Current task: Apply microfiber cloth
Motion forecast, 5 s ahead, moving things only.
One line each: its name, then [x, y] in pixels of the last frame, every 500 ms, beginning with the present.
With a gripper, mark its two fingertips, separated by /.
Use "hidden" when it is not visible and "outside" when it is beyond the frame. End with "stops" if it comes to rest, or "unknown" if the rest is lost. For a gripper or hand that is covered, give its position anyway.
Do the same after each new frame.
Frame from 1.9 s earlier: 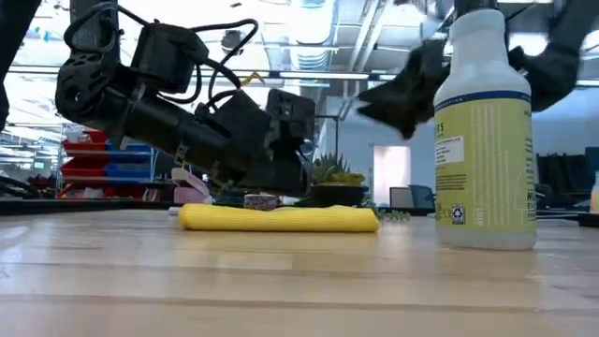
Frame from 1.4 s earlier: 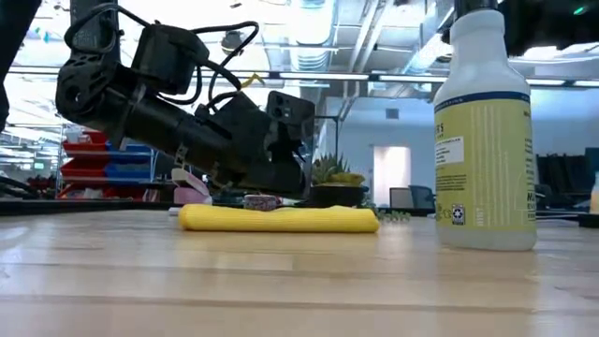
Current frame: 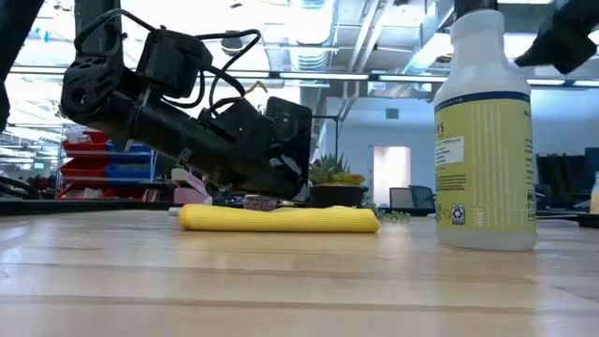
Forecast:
spray bottle with yellow-green label: [484, 124] [483, 124] [486, 122] [480, 121] [451, 122] [421, 122] [404, 122] stops
black smartphone: [285, 149] [285, 150] [285, 149] [286, 147] [287, 143] [288, 140] [288, 138] [288, 138] [288, 138] [289, 129] [289, 95]
left gripper: [299, 190]/[291, 180] [299, 191]/[291, 181] [299, 190]/[292, 180] [301, 187]/[293, 177] [302, 183]/[294, 173] [303, 179]/[294, 169] [303, 176]/[295, 167] [303, 176]/[295, 167] [303, 177]/[295, 167] [307, 166]/[299, 157] [308, 128]/[300, 120]
right gripper: [554, 7]/[514, 63] [485, 14]/[481, 48] [454, 10]/[450, 33] [447, 18]/[436, 40] [424, 23]/[408, 44] [401, 29]/[380, 48] [393, 33]/[375, 49] [417, 28]/[402, 42] [435, 54]/[434, 48] [436, 43]/[430, 50] [437, 7]/[414, 40]

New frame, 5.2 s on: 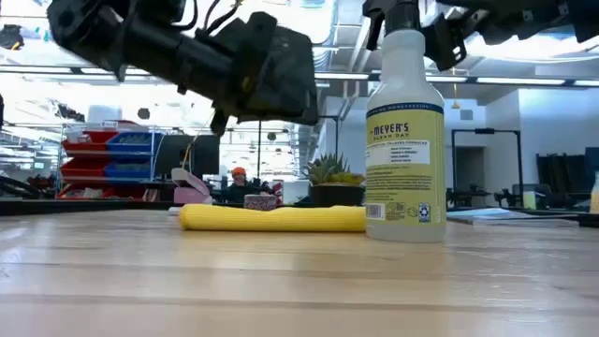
black smartphone: [288, 76] [298, 70] [302, 65] [303, 62] [304, 58] [304, 55] [316, 36] [318, 41] [319, 47] stops
left gripper: [306, 109]/[299, 100] [315, 105]/[308, 96] [320, 101]/[313, 91] [323, 95]/[316, 86] [327, 90]/[319, 81] [328, 86]/[320, 77] [341, 68]/[332, 60] [342, 73]/[334, 65] [343, 79]/[335, 70] stops
right gripper: [435, 0]/[412, 36] [419, 17]/[393, 44] [405, 23]/[378, 49] [395, 22]/[366, 53] [384, 21]/[354, 57] [384, 20]/[354, 57] [384, 20]/[354, 57] [383, 21]/[356, 58] [383, 22]/[358, 58] [379, 24]/[355, 58] [375, 26]/[352, 59]

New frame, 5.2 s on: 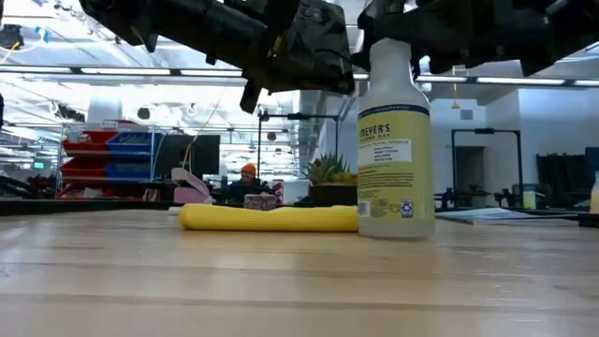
spray bottle with yellow-green label: [394, 124] [396, 124] [397, 124] [400, 123] [403, 121] [403, 121] [406, 120] [407, 119] [403, 122] [413, 122] [416, 123]
left gripper: [343, 79]/[335, 70] [343, 79]/[335, 70] [338, 83]/[330, 75] [337, 85]/[330, 76] [337, 87]/[329, 78] [338, 85]/[330, 77] [348, 74]/[340, 66] [347, 78]/[340, 68] [345, 81]/[338, 73] [339, 88]/[332, 79] [328, 86]/[321, 76]
right gripper: [373, 27]/[351, 59] [378, 20]/[354, 52] [378, 18]/[354, 51] [382, 15]/[356, 52] [386, 13]/[358, 53] [386, 13]/[354, 51] [388, 10]/[358, 45] [391, 8]/[361, 43] [390, 18]/[360, 45] [408, 49]/[369, 66] [424, 49]/[385, 66]

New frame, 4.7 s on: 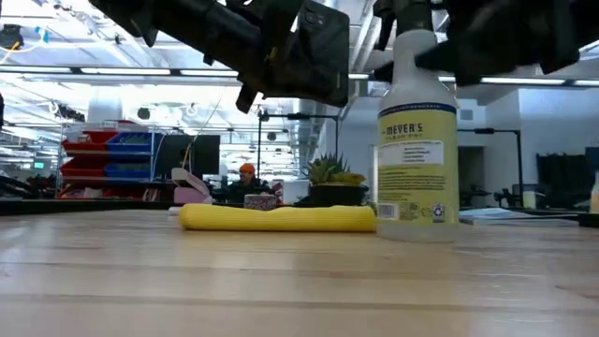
spray bottle with yellow-green label: [416, 122] [416, 124] [414, 124] [443, 128] [473, 132] [484, 135] [490, 137] stops
black smartphone: [320, 54] [307, 46] [296, 52] [270, 92] [248, 117] [242, 117] [241, 114] [235, 108] [212, 135] [168, 157] [141, 156]
left gripper: [337, 91]/[329, 81] [322, 82]/[315, 73] [309, 90]/[303, 81] [279, 129]/[273, 119] [250, 154]/[246, 143] [242, 154]/[239, 143] [241, 151]/[237, 140] [235, 146]/[232, 135] [206, 174]/[206, 161] [153, 191]/[158, 178] [122, 186]/[128, 174]
right gripper: [415, 61]/[373, 74] [430, 41]/[394, 60] [413, 52]/[392, 66] [422, 78]/[412, 85] [450, 96]/[439, 103] [472, 95]/[460, 100] [496, 85]/[487, 83] outside [320, 103]/[314, 95] [286, 161]/[285, 154] [261, 216]/[264, 212]

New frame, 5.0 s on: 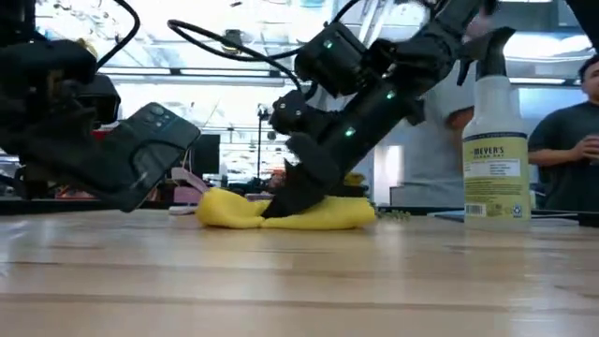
black smartphone: [141, 156] [162, 151] [181, 144] [196, 130] [201, 126] [209, 121] [219, 115] [218, 122] [214, 122] [215, 114] [216, 112]
yellow microfiber cloth: [285, 211] [257, 160] [235, 122] [239, 129] [241, 119] [266, 100] [305, 115] [293, 111] [260, 125] [254, 123] [256, 118]
left gripper: [122, 186]/[128, 174] [157, 180]/[162, 169] [188, 171]/[193, 161] [206, 158]/[211, 149] [213, 158]/[217, 149] [215, 145]/[218, 155] [215, 139]/[218, 153] [220, 148]/[223, 158] [223, 148]/[225, 159] [227, 142]/[229, 151] [228, 140]/[230, 150]
right gripper: [261, 216]/[264, 212] [236, 143]/[238, 139] [215, 90]/[217, 85] [210, 107]/[213, 102] [207, 99]/[210, 95] [246, 82]/[249, 78] [279, 86]/[282, 81] [256, 72]/[259, 68] [216, 98]/[219, 94] [205, 96]/[208, 91] [208, 92]/[210, 88]

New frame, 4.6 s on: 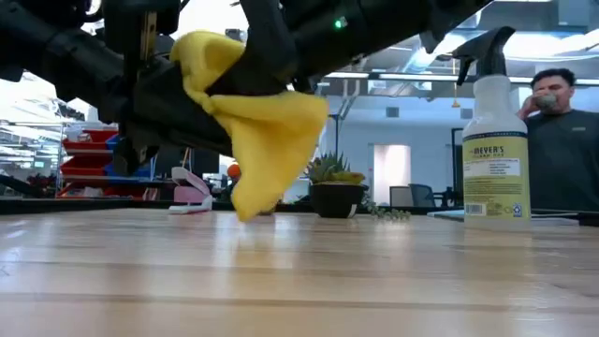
black smartphone: [215, 112] [216, 112] [217, 112] [218, 112] [219, 112] [220, 111] [221, 103] [226, 96] [224, 92] [223, 87] [223, 84]
yellow microfiber cloth: [255, 122] [257, 117] [259, 112] [261, 108] [265, 100] [269, 92] [273, 100] [276, 76] [274, 71] [271, 68] [266, 65]
left gripper: [227, 140]/[229, 150] [228, 139]/[230, 149] [229, 139]/[231, 149] [230, 138]/[231, 149] [228, 135]/[230, 148] [226, 133]/[228, 147] [229, 125]/[230, 138] [232, 118]/[233, 131] [232, 113]/[232, 126] [232, 108]/[232, 122] [232, 106]/[233, 119]
right gripper: [204, 94]/[207, 89] [208, 92]/[211, 87] [213, 90]/[216, 86] [217, 89]/[220, 84] [221, 79]/[224, 74] [226, 69]/[228, 65] [224, 73]/[227, 68] [237, 53]/[240, 49] [230, 47]/[233, 42] [222, 39]/[225, 34] [217, 32]/[220, 27]

